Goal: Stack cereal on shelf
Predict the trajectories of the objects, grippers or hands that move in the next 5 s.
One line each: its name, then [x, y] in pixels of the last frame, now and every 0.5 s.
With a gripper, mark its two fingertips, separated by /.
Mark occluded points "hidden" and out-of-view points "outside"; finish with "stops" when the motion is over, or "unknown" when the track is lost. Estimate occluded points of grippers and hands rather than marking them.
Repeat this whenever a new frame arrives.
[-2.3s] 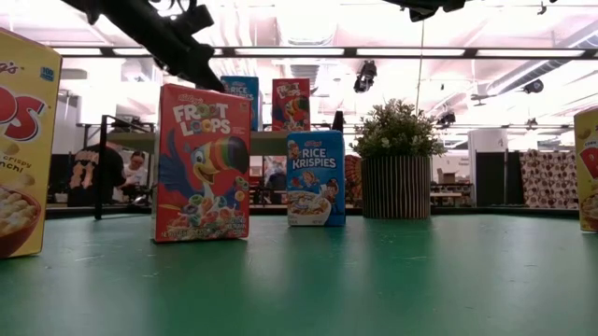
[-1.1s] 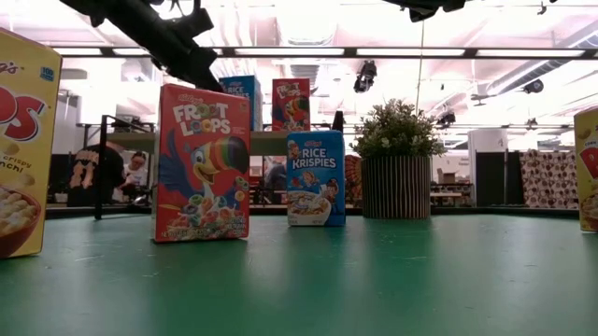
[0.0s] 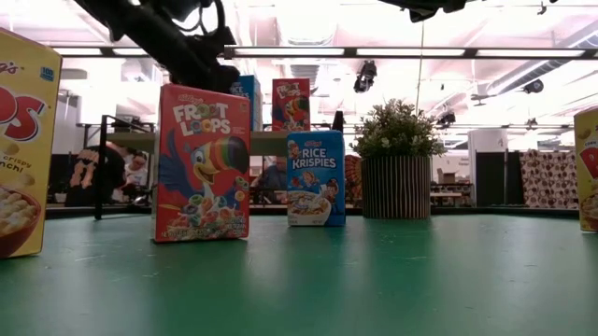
robot's left gripper: [239, 111]/[239, 111] [239, 120]/[239, 120] [242, 118]/[242, 118] [224, 26]/[224, 26] [200, 38]/[200, 38] [201, 49]/[201, 49] [214, 1]/[214, 1] outside [199, 29]/[202, 25] [189, 81]/[217, 50] [195, 108]/[216, 89]
robot's right gripper: outside outside outside outside [360, 23]/[360, 23] [357, 26]/[357, 26] [357, 35]/[357, 36] [342, 45]/[342, 45] [344, 53]/[344, 53] [347, 59]/[347, 59] [347, 59]/[347, 59]

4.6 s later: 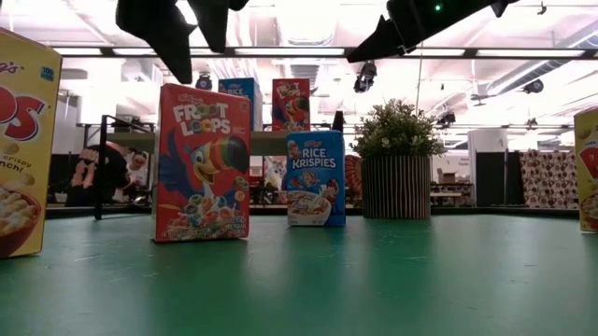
red Froot Loops box: [202, 163] [202, 163] [202, 163] [202, 161] [218, 97] [256, 37] [283, 48] [289, 72] [288, 84] [288, 93] [288, 97]
robot's left gripper: [187, 87]/[216, 59] [198, 112]/[219, 95] [191, 135]/[203, 132] [187, 136]/[192, 135] [202, 87]/[198, 81] outside [282, 33]/[276, 32] [281, 64]/[278, 59] [281, 85]/[277, 82] stops

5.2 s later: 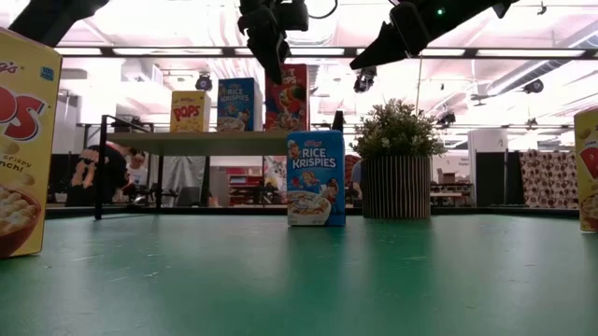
robot's left gripper: [282, 88]/[278, 84] [281, 85]/[274, 80] [274, 58]/[269, 51] [267, 13]/outside outside [199, 66]/[188, 29] [176, 72]/[171, 34] [90, 64]/[113, 25] outside outside outside

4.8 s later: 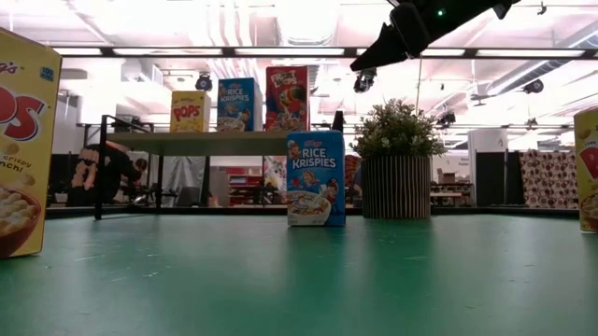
yellow Corn Pops box: [13, 143] [13, 143] [13, 142] [13, 140] [12, 138] [61, 63] [220, 27] [203, 40] [187, 52] [176, 65] [172, 78]
robot's left gripper: outside outside outside/[14, 18] outside outside [86, 33]/[61, 14] outside [202, 9]/[201, 8] [180, 26]/[179, 28] [173, 51]/[173, 51] [166, 67]/[168, 66]

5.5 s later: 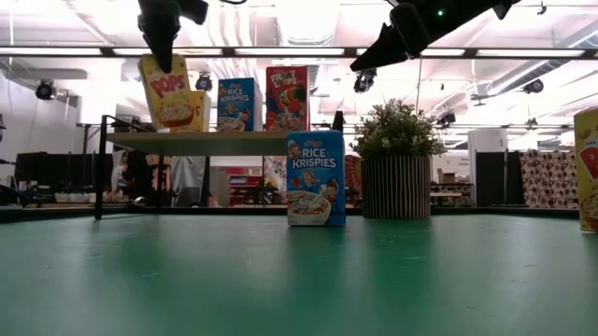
yellow Corn Pops box: [168, 91] [174, 95] [179, 99] [179, 100] [177, 101] [173, 101] stops
robot's left gripper: [167, 74]/[168, 74] [167, 75]/[169, 75] [174, 57]/[180, 54] [194, 51]/[196, 47] [173, 90]/[174, 94] [164, 89]/[165, 94] [187, 47]/[188, 45] [184, 45]/[184, 44] [176, 70]/[177, 67] [178, 71]/[182, 69] [171, 77]/[174, 74]
robot's right gripper: [351, 68]/[351, 68] [351, 68]/[351, 68] [351, 68]/[351, 68] [351, 68]/[351, 68] [351, 68]/[351, 68] [351, 68]/[351, 68] [351, 68]/[351, 68] [351, 70]/[351, 70] [349, 65]/[349, 65] [344, 55]/[344, 55] [343, 51]/[343, 51]

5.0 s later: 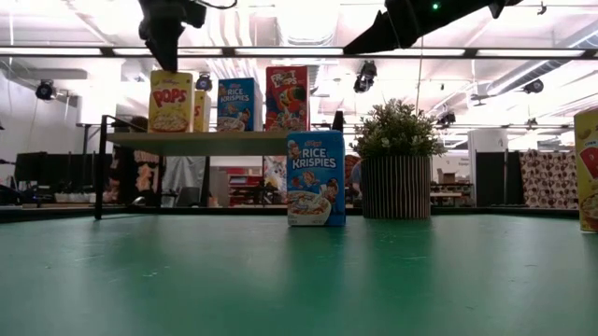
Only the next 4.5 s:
robot's left gripper: [171, 77]/[174, 74] [165, 88]/[164, 88] [168, 87]/[163, 89] [173, 88]/[168, 89] [170, 89]/[165, 90] [172, 89]/[166, 90] [172, 85]/[165, 88] [169, 70]/[165, 73] [209, 36]/[209, 29] [195, 73]/[195, 75]

